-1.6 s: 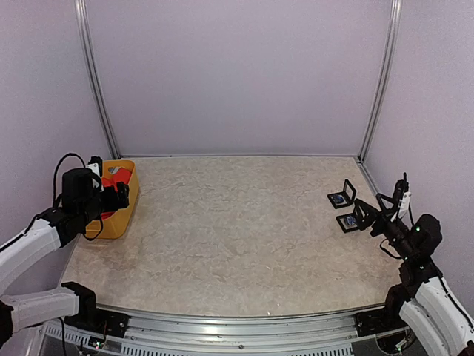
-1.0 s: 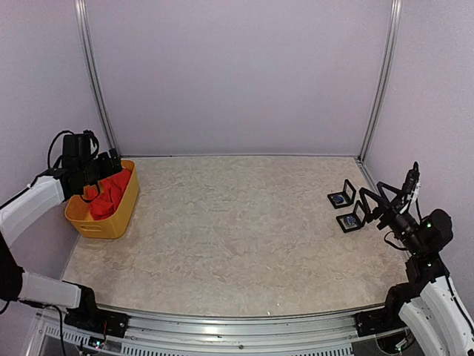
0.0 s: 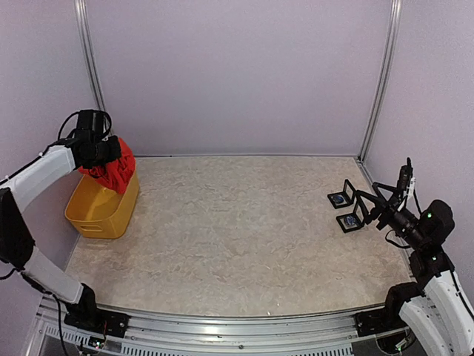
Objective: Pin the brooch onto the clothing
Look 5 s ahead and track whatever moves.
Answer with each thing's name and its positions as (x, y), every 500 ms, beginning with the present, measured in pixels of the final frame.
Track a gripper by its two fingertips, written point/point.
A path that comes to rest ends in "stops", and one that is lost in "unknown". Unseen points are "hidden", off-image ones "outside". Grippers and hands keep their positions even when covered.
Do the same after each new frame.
red T-shirt: (113, 166) (177, 211) (229, 246) (225, 242) (218, 245) (217, 239) (221, 230) (246, 247) (261, 255) stops
robot's left gripper: (113, 151)/(114, 151) (186, 124)/(187, 124) (224, 215)/(243, 227) (180, 224)/(206, 234) (163, 233)/(189, 238) (156, 220)/(182, 223) (137, 184)/(164, 185) (159, 202)/(182, 210) (188, 282)/(204, 299) (185, 278)/(203, 292) (191, 282)/(200, 287)
robot's right gripper: (357, 192)/(373, 185) (355, 181)/(367, 173) (314, 178)/(324, 169) (243, 253)/(254, 240) (192, 284)/(200, 267) (207, 258)/(207, 258) (219, 123)/(219, 123) (282, 154)/(283, 154) (293, 178)/(293, 178) (310, 169)/(327, 165) (306, 206)/(322, 197)

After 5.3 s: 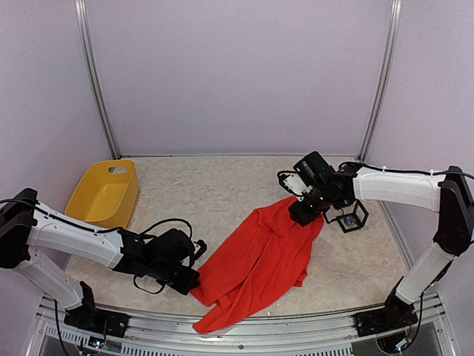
red T-shirt: (261, 260) (260, 261) (258, 258) (242, 192) (246, 171) (234, 174) (243, 198) (253, 223) (248, 244) (241, 254) (243, 245)
robot's left gripper: (196, 284)/(197, 284) (194, 281)/(194, 281) (189, 275)/(189, 275) (148, 151)/(148, 151) (97, 99)/(97, 99) (122, 88)/(122, 89) (123, 81)/(123, 81) (87, 85)/(87, 85) (167, 179)/(167, 180) (177, 181)/(177, 181) (162, 164)/(180, 169)
robot's right gripper: (291, 218)/(303, 208) (272, 234)/(278, 227) (284, 217)/(285, 217) (351, 75)/(351, 75) (363, 58)/(363, 58) (331, 64)/(331, 64) (344, 34)/(345, 34) (377, 43)/(377, 42) (295, 176)/(295, 176) (295, 169)/(295, 169) (285, 155)/(300, 149)

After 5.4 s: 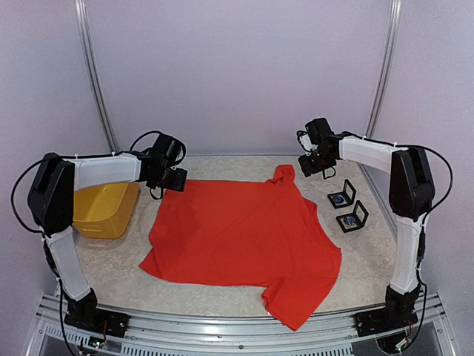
red T-shirt: (244, 239) (244, 239) (242, 241) (242, 243) (241, 245) (239, 241) (236, 237) (235, 234) (234, 233) (236, 230) (241, 224)
robot's left gripper: (164, 179)/(182, 183) (162, 227)/(173, 227) (153, 232)/(165, 231) (150, 235)/(166, 236) (161, 186)/(174, 185) (169, 191)/(179, 190) (169, 177)/(179, 176) (162, 176)/(176, 175) (154, 196)/(168, 194) (151, 205)/(165, 204) (149, 205)/(164, 205)
robot's right gripper: (304, 171)/(315, 166) (306, 203)/(313, 200) (321, 205)/(322, 205) (324, 219)/(330, 217) (300, 172)/(303, 171) (285, 187)/(285, 187) (266, 173)/(266, 173) (275, 148)/(276, 149) (285, 172)/(293, 172) (293, 162)/(293, 162) (296, 157)/(308, 155)

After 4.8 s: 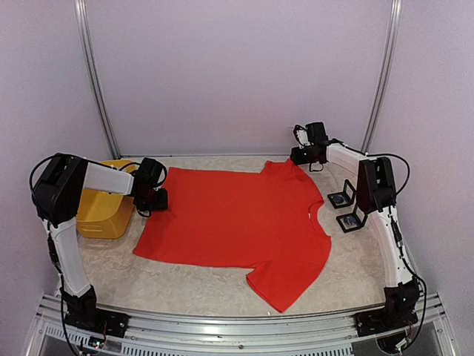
red T-shirt: (241, 224) (241, 224) (241, 224) (241, 228) (242, 229) (243, 237) stops
robot's left gripper: (150, 205)/(165, 204) (154, 201)/(168, 201) (154, 230)/(167, 229) (153, 241)/(166, 241) (149, 249)/(163, 248) (143, 260)/(158, 259) (155, 193)/(182, 190) (160, 197)/(188, 197) (164, 199)/(191, 200) stops
robot's right gripper: (293, 158)/(301, 157) (306, 166)/(310, 165) (276, 244)/(276, 244) (285, 259)/(285, 259) (278, 300)/(278, 300) (296, 316)/(296, 316) (310, 199)/(329, 196) (320, 195)/(339, 191) (327, 196)/(343, 192) (330, 199)/(340, 197) (334, 200)/(339, 199)

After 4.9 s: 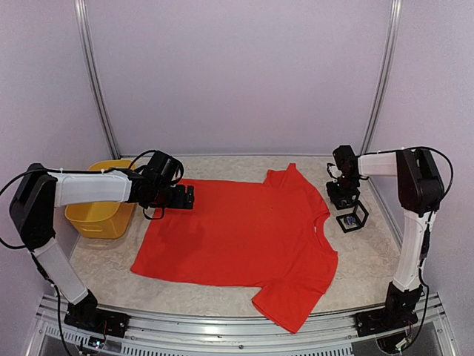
round brooch with white back: (344, 201) (346, 203) (348, 204) (349, 205) (349, 208) (349, 208) hidden (263, 146) (250, 165) stops
black hinged display case: (347, 197) (349, 199) (351, 200) (352, 201) (354, 205) stops
robot's left gripper: (166, 199)/(193, 200) (166, 199)/(192, 200) (166, 200)/(193, 201) (166, 201)/(193, 202) (167, 200)/(193, 202) (166, 200)/(193, 202) (176, 183)/(202, 188) (221, 143)/(229, 161) (237, 165)/(238, 174) (240, 164)/(240, 166) (241, 167)/(241, 168)
robot's right gripper: (332, 200)/(338, 199) (334, 203)/(347, 200) (337, 205)/(349, 202) (339, 205)/(345, 203) (342, 203)/(344, 202) (346, 202)/(346, 201) (322, 148)/(322, 148) (254, 135)/(254, 135) (239, 155)/(239, 155) (237, 156)/(237, 156) (237, 159)/(237, 151)

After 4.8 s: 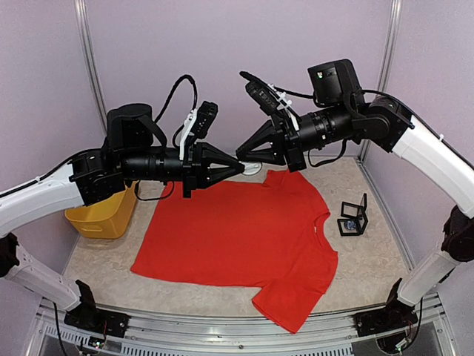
round brooch with white back: (250, 168) (240, 164) (235, 160) (245, 154) (249, 166) (247, 179) (246, 182) (247, 179) (247, 176) (246, 175) (244, 169)
robot's left gripper: (243, 167)/(243, 167) (232, 169)/(232, 169) (228, 163)/(229, 163) (229, 161)/(232, 173) (229, 160)/(235, 181) (237, 182)/(239, 190) (240, 180)/(241, 186) (240, 182)/(240, 182) (241, 177)/(241, 178) (240, 177)/(240, 177) (239, 173)/(239, 173)
robot's right gripper: (238, 156)/(238, 156) (250, 177)/(249, 153) (243, 168)/(242, 163) (243, 165)/(243, 164) (260, 167)/(260, 167) (255, 182)/(255, 182) (253, 185)/(253, 185) (257, 206)/(255, 178) (254, 183)/(255, 162) (247, 177)/(247, 168) (242, 171)/(245, 159)

